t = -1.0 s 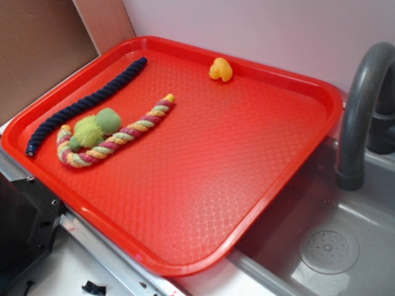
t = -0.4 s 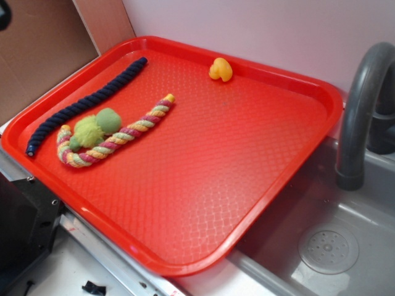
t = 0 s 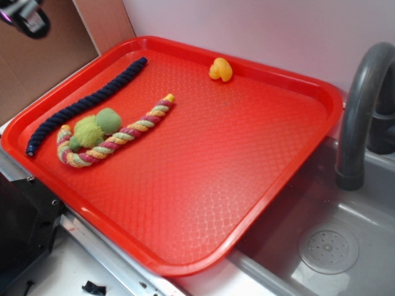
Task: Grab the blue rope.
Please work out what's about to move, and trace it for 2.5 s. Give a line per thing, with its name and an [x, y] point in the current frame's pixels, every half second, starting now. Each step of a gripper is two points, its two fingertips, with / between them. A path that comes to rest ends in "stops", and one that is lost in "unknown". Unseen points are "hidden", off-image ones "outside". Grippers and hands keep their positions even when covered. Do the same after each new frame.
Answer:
blue rope: [82, 105] [82, 105] [82, 105] [82, 105] [82, 105] [73, 102]
robot's right gripper: [22, 18]/[44, 26] [62, 50]/[84, 61] [81, 75]/[102, 88] [90, 93]/[110, 106] [102, 96]/[111, 103] [89, 81]/[98, 87]

